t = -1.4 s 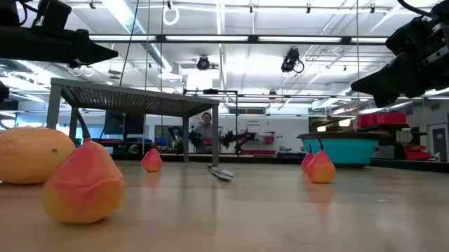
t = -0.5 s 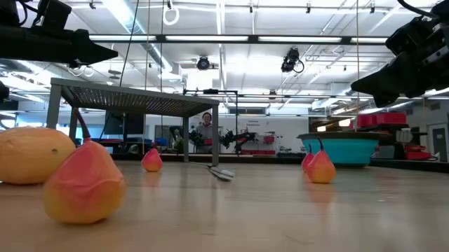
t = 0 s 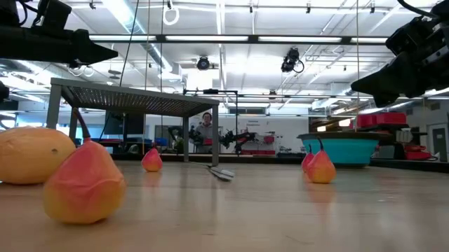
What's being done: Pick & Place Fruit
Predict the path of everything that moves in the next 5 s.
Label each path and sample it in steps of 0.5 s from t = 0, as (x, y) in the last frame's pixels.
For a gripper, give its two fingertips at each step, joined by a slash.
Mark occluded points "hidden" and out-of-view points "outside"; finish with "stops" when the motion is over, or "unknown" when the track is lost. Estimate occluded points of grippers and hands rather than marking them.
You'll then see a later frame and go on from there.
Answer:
robot's left gripper: (117, 55)/(118, 55) (117, 55)/(118, 55) (117, 55)/(118, 55) (117, 55)/(118, 55) (117, 55)/(118, 55) (117, 55)/(118, 55) (117, 55)/(118, 55) (117, 55)/(118, 55) (121, 46)/(121, 44) (119, 22)/(118, 19) outside
robot's right gripper: (352, 88)/(352, 88) (352, 88)/(352, 88) (352, 88)/(352, 88) (352, 88)/(352, 88) (352, 88)/(352, 88) (352, 88)/(352, 88) (352, 88)/(352, 88) (347, 76)/(347, 76) (349, 19)/(349, 19) (351, 14)/(350, 14) (356, 2)/(355, 2)

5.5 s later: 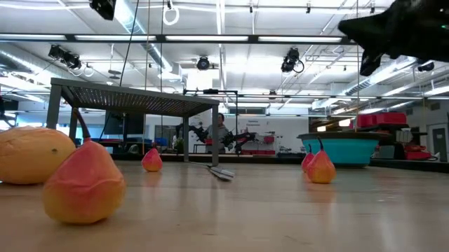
teal collapsible colander: (341, 150) (341, 150) (341, 150) (341, 150) (341, 150) (341, 149) (342, 150) (341, 150) (340, 150) (332, 147) (317, 143)
robot's right gripper: (336, 26)/(336, 26) (290, 58)/(290, 59) (296, 110)/(300, 111) (305, 125)/(312, 124) (310, 133)/(318, 131) (307, 132)/(315, 131) (306, 136)/(318, 134) (308, 145)/(320, 144) (312, 151)/(317, 150) (314, 148)/(315, 148) (305, 144)/(305, 144)

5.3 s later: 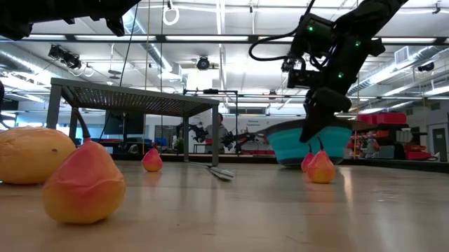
teal collapsible colander: (310, 142) (311, 142) (312, 143) (304, 135) (261, 98) (219, 60) (192, 46) (192, 60) (193, 65) (191, 69) (184, 71)
robot's left gripper: outside outside outside outside outside outside outside outside outside outside (152, 0)/outside
robot's right gripper: (302, 143)/(302, 142) (302, 143)/(301, 142) (305, 144)/(305, 143) (294, 130)/(294, 129) (232, 29)/(232, 29) (202, 39)/(202, 39) (187, 51)/(187, 50) (190, 59)/(190, 58) (191, 61)/(191, 60) (189, 62)/(190, 60) (179, 39)/(184, 37)

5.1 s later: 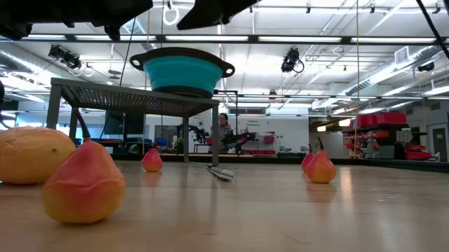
teal collapsible colander: (182, 71) (182, 71) (182, 71) (182, 71) (182, 71) (182, 72) (175, 72) (146, 62) (128, 58) (124, 60) (122, 63)
robot's left gripper: (153, 3)/(152, 1) (153, 5)/(153, 3) (166, 3)/outside (182, 20)/(183, 9) (198, 56)/(204, 48) (187, 73)/(192, 69) (186, 71)/(187, 71) (162, 54)/(162, 54) (144, 51)/(144, 51) (143, 67)/(143, 67) (141, 68)/(142, 68)
robot's right gripper: (180, 27)/(186, 26) (227, 23)/(231, 29) (261, 44)/(266, 50) (259, 8)/(264, 14) (270, 16)/(274, 19) (273, 23)/(277, 24) stops

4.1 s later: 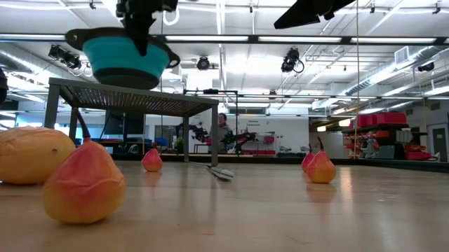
teal collapsible colander: (125, 58) (123, 61) (122, 63) (120, 66) (118, 66) stops
robot's left gripper: (142, 57)/(142, 57) (143, 67)/(143, 67) (141, 68)/(142, 68) (133, 68)/(134, 68) (130, 67)/(130, 67) (132, 66)/(134, 68) (157, 35)/(162, 33) (181, 57)/(183, 52) (173, 105)/(179, 102) (165, 112)/(176, 109) (168, 126)/(180, 122)

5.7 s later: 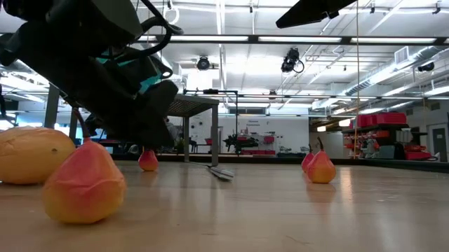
red-orange pear: (148, 160) (140, 160) (140, 160) (140, 160) (139, 160) (142, 156) (160, 112) (162, 49) (129, 38) hidden hidden
robot's left gripper: (160, 148)/(172, 147) (157, 154)/(159, 154) (163, 143)/(163, 143) (145, 137)/(148, 136) (141, 157)/(155, 158) (144, 165)/(153, 166) (177, 133)/(184, 133) (174, 21)/(179, 15) (129, 36)/(136, 35) (136, 37)/(146, 30) (130, 11)/outside

